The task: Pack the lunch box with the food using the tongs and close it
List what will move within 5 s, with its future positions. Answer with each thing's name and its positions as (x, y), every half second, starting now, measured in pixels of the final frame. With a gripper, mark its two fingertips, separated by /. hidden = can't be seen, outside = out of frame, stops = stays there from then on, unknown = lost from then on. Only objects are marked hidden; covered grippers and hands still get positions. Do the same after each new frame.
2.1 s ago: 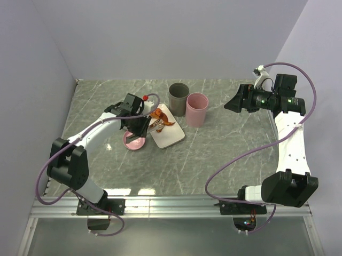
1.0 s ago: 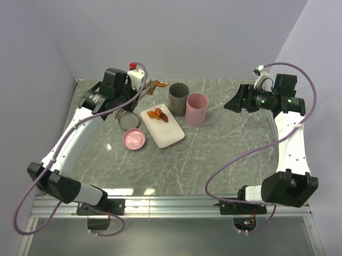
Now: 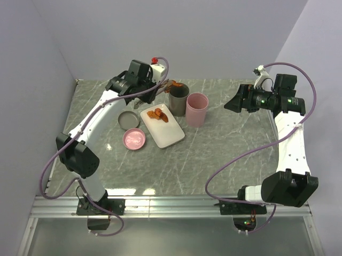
metal tongs: (154, 93) (161, 92) (153, 96) (141, 102) (132, 107) (136, 111) (141, 114) (145, 116) (146, 117) (145, 115) (146, 103)
orange shrimp: (173, 85) (181, 85) (181, 88) (181, 92) (180, 95) stops
round red-orange food piece: (158, 111) (158, 111) (158, 111) (158, 111) (158, 111) (158, 111) (158, 111) (158, 111) (158, 111) (159, 111) (162, 96)
robot's left gripper: (150, 96)/(155, 99) (157, 95)/(162, 98) (158, 94)/(164, 98) (152, 91)/(159, 95) (125, 111)/(134, 116) (131, 117)/(138, 124) (136, 112)/(141, 120) (139, 114)/(143, 122) (140, 116)/(143, 122) (140, 114)/(143, 119) (139, 108)/(142, 112)

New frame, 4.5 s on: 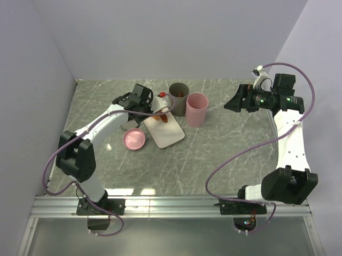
metal tongs: (145, 115) (146, 102) (150, 91) (162, 89) (161, 90) (139, 98) (136, 111) (140, 117) (144, 117) stops
round red-orange food piece: (159, 110) (162, 95) (167, 83) (178, 85) hidden hidden hidden hidden hidden hidden hidden
robot's left gripper: (140, 114)/(142, 118) (140, 107)/(142, 111) (146, 84)/(149, 88) (156, 92)/(159, 95) (156, 90)/(162, 97) (127, 98)/(137, 103) (126, 116)/(138, 120) (131, 119)/(141, 122) (136, 120)/(145, 123) (140, 117)/(148, 120) (139, 121)/(146, 124)

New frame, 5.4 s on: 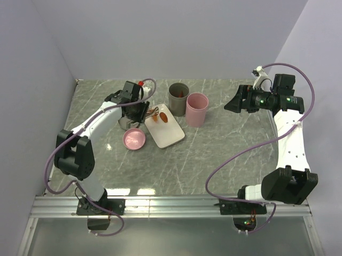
metal tongs: (144, 117) (146, 96) (160, 91) (163, 91) (163, 89) (146, 105) (146, 118) (151, 128) (154, 127) (153, 126) (149, 124)
orange fried chicken piece: (154, 115) (159, 90) (175, 85) (176, 88) hidden hidden hidden hidden hidden hidden hidden
robot's left gripper: (138, 119)/(144, 121) (140, 99)/(146, 102) (157, 94)/(162, 98) (159, 93)/(164, 96) (157, 89)/(166, 95) (138, 105)/(148, 109) (136, 124)/(146, 127) (143, 130)/(153, 133) (147, 127)/(156, 131) (147, 128)/(154, 131) (143, 125)/(150, 128)

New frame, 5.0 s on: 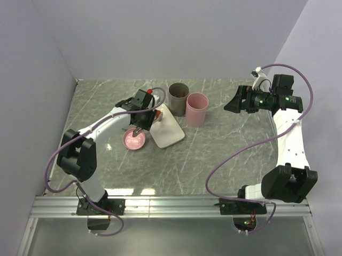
metal tongs: (149, 124) (150, 123) (147, 121) (148, 100) (158, 92) (161, 91) (162, 92) (156, 84) (104, 89) (99, 100) (101, 109)
red-brown sausage: (158, 115) (159, 115) (157, 115) (161, 90) (172, 82) (175, 83) (176, 84) hidden hidden hidden hidden
robot's left gripper: (143, 126)/(149, 128) (144, 125)/(151, 128) (143, 122)/(148, 124) (143, 105)/(148, 108) (154, 95)/(158, 98) (157, 93)/(162, 96) (157, 93)/(164, 97) (149, 85)/(157, 90) (97, 93)/(105, 94) (94, 105)/(102, 105) (96, 117)/(105, 117)

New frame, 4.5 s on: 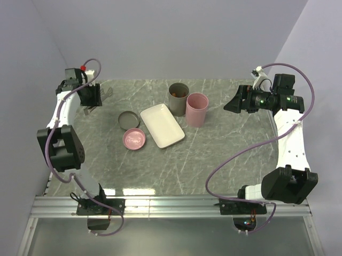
metal tongs: (99, 101) (101, 109) (103, 118) (105, 122) stops
round pink lid: (134, 139) (134, 139) (134, 139) (134, 139) (134, 139) (134, 139) (134, 139) (134, 139) (133, 137) (139, 125) (137, 99)
robot's left gripper: (94, 105)/(102, 105) (96, 117)/(105, 117) (97, 127)/(109, 127) (96, 128)/(111, 127) (91, 115)/(108, 116) (104, 110)/(115, 121) (125, 145)/(125, 156) (128, 142)/(126, 152) (129, 147)/(129, 149) (139, 138)/(139, 138) (144, 112)/(144, 112)
robot's right gripper: (224, 107)/(237, 106) (224, 108)/(236, 106) (224, 109)/(236, 107) (224, 109)/(236, 107) (224, 109)/(236, 108) (224, 109)/(236, 107) (224, 108)/(236, 107) (224, 110)/(236, 108) (224, 110)/(236, 108) (223, 108)/(234, 107) (213, 93)/(218, 96)

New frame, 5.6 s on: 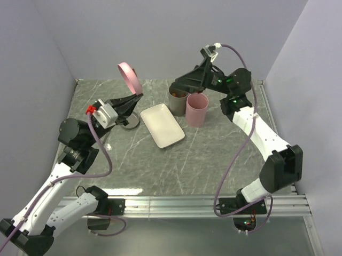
round pink lid: (130, 79) (139, 79) (138, 83) (141, 87) (141, 87) (146, 83) (150, 82) (171, 75) (189, 78) (197, 92) (198, 97)
robot's left gripper: (142, 93)/(142, 93) (149, 94)/(149, 94) (151, 98)/(151, 98) (153, 103)/(153, 103) (153, 103)/(153, 103) (153, 98)/(153, 98) (150, 93)/(154, 101) (140, 83)/(155, 100) (128, 91)/(146, 99) (126, 97)/(143, 105) (126, 98)/(143, 105)
robot's right gripper: (175, 80)/(171, 84) (156, 73)/(150, 82) (148, 78)/(144, 86) (143, 80)/(142, 85) (142, 82)/(142, 82) (152, 78)/(152, 78) (156, 76)/(156, 76) (174, 73)/(174, 73) (193, 71)/(193, 71) (197, 85)/(197, 85) (199, 91)/(199, 91)

